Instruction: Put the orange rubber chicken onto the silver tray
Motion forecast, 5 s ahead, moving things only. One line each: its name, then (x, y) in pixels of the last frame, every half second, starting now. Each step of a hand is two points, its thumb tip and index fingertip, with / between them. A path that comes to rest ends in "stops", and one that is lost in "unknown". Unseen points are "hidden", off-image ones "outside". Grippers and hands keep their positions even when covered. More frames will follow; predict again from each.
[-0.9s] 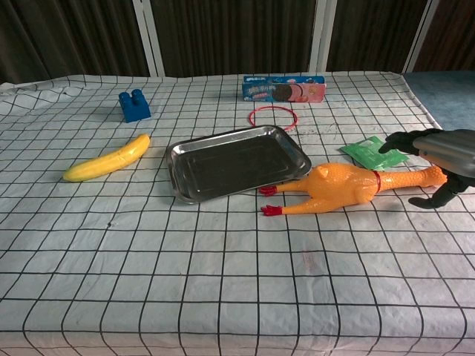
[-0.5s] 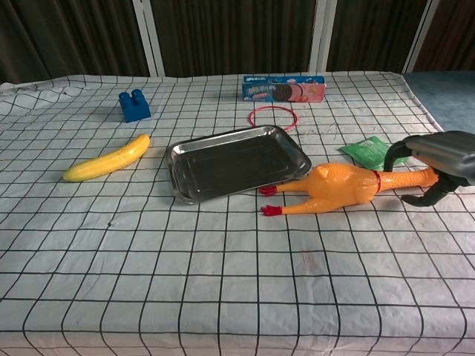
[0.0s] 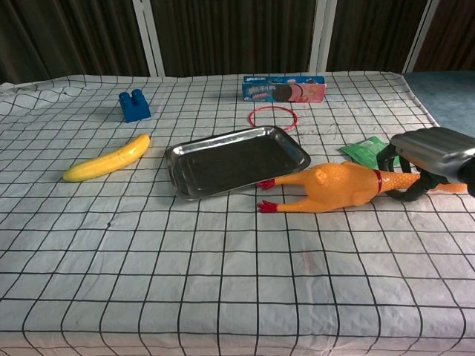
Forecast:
orange rubber chicken: (353, 187) (312, 175) (238, 152) (162, 135) (117, 116) (105, 119) (107, 114) (113, 117) (121, 120) (125, 126) (125, 125)
left robot hand: outside outside outside (15, 177)/(54, 72) (47, 180)/(91, 77) (72, 161)/(103, 64) (87, 141)/(103, 76) (92, 145)/(105, 85) (90, 139)/(104, 55) (93, 140)/(103, 97) (93, 139)/(102, 96)
right robot hand: (387, 192)/(382, 170) (353, 181)/(346, 154) (290, 156)/(277, 125) (216, 136)/(205, 104) (174, 117)/(167, 86) (163, 122)/(158, 90) (168, 117)/(164, 86) (178, 115)/(174, 87) (183, 115)/(180, 88) stops

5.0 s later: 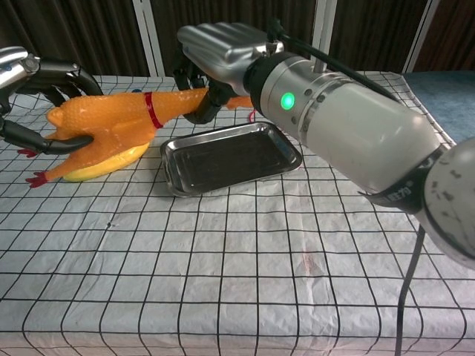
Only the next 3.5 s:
orange rubber chicken: (125, 125) (162, 108) (213, 121) (219, 136) (227, 143) (244, 138) (250, 132) (254, 145)
left robot hand: (93, 139)/(102, 96) (49, 132)/(59, 30) outside outside outside outside outside outside
right robot hand: (185, 116)/(182, 88) (217, 111)/(217, 85) (257, 122)/(258, 101) (260, 140)/(259, 120) (271, 150)/(252, 103) (285, 144)/(263, 82) (280, 131)/(263, 66) (278, 122)/(266, 51)

